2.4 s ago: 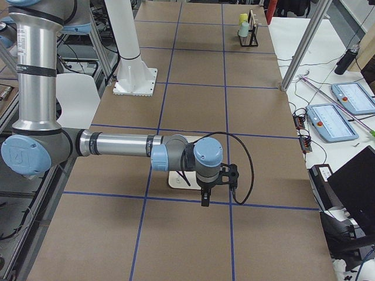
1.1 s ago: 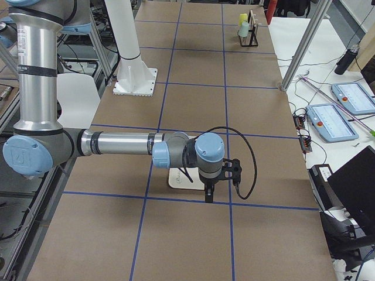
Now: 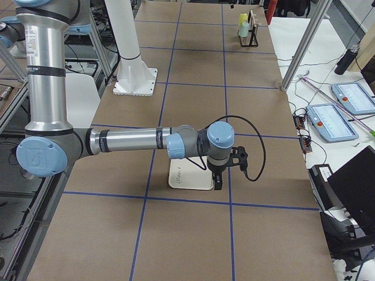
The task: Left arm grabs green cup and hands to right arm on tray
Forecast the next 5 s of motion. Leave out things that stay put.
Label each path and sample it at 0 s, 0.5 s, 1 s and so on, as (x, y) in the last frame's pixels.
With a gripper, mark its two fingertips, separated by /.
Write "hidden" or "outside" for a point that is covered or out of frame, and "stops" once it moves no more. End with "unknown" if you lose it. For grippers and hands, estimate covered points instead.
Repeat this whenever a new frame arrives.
pale green cup: (244, 29) (244, 29) (244, 29) (244, 29) (244, 29) (244, 29) (244, 29) (244, 29) (245, 20) (246, 12) (247, 8)
robot's left gripper: (231, 6)/(232, 10) (236, 18)/(239, 24) (240, 25)/(242, 32) (240, 27)/(242, 33) (241, 27)/(243, 34) (242, 26)/(245, 32) (243, 26)/(245, 32) (244, 26)/(245, 30) (247, 18)/(248, 22) (247, 5)/(249, 9) (245, 4)/(249, 7)
robot's right gripper: (214, 167)/(216, 186) (214, 169)/(217, 188) (214, 168)/(217, 188) (214, 167)/(217, 187) (214, 168)/(216, 187) (214, 168)/(216, 187) (214, 168)/(216, 187) (214, 167)/(217, 186) (214, 167)/(217, 186) (214, 167)/(217, 186) (224, 164)/(227, 183)

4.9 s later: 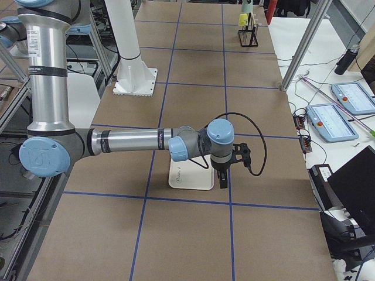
pale green cup: (247, 6) (246, 12) (245, 19) (242, 27) (234, 25) (226, 23) (217, 21) (216, 20) (214, 19) (212, 18) (206, 20)
robot's left gripper: (246, 2)/(249, 5) (244, 12)/(249, 13) (241, 25)/(248, 22) (238, 29)/(246, 24) (228, 30)/(236, 26) (218, 25)/(227, 20) (213, 22)/(222, 18) (212, 22)/(222, 18) (210, 21)/(220, 17) (208, 19)/(218, 16) (202, 23)/(213, 19)
robot's right gripper: (219, 166)/(222, 185) (239, 149)/(240, 167) (251, 105)/(246, 123) (246, 70)/(240, 87) (232, 55)/(229, 72) (222, 42)/(219, 60) (215, 26)/(212, 44) (209, 27)/(206, 43) stops

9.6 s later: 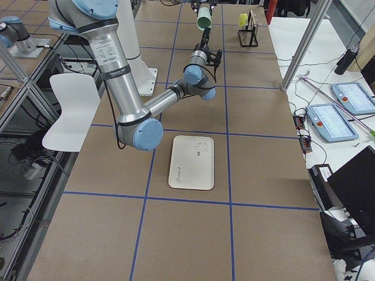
pale green cup: (204, 19) (203, 18) (203, 18) (202, 18) (203, 18) (203, 19) (203, 19) (203, 19) (203, 19) (204, 19) (209, 27)
robot's right gripper: (209, 30)/(206, 44) (207, 24)/(204, 39) (207, 23)/(204, 37) (206, 24)/(203, 37) (205, 24)/(203, 35) (205, 24)/(203, 34) (205, 24)/(203, 32) (205, 23)/(203, 31) (204, 24)/(203, 29) (204, 26)/(204, 28) (204, 28)/(204, 29)

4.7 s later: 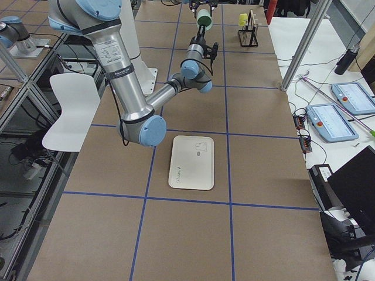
pale green cup: (204, 19) (214, 33) (224, 47) (229, 68) (231, 94) (232, 120) (216, 136) (201, 151) (199, 152) (197, 153) (195, 153)
robot's left gripper: (195, 19)/(211, 18) (196, 19)/(212, 17) (197, 20)/(213, 17) (203, 26)/(217, 23) (221, 26)/(231, 22) (230, 19)/(239, 17) (233, 14)/(242, 12) stops
robot's right gripper: (204, 27)/(204, 28) (206, 31)/(206, 32) (222, 48)/(222, 49) (235, 73)/(235, 73) (241, 100)/(241, 101) (237, 129)/(238, 130) (220, 148)/(220, 149) (206, 154)/(206, 154) (202, 154)/(202, 155) (199, 155)/(200, 156) (197, 147)/(202, 159)

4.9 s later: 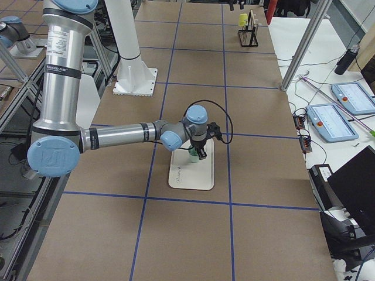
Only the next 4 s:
robot's left gripper: (232, 13)/(241, 12) (228, 9)/(233, 10) outside/(222, 4) outside/(208, 4) (205, 0)/(205, 6) outside/(206, 4) outside stops
robot's right gripper: (197, 150)/(201, 158) (201, 142)/(207, 158) (209, 149)/(214, 166) (209, 161)/(212, 180) (208, 168)/(210, 187) (217, 159)/(216, 179) (218, 167)/(218, 187) (217, 169)/(218, 189) (216, 170)/(217, 190)

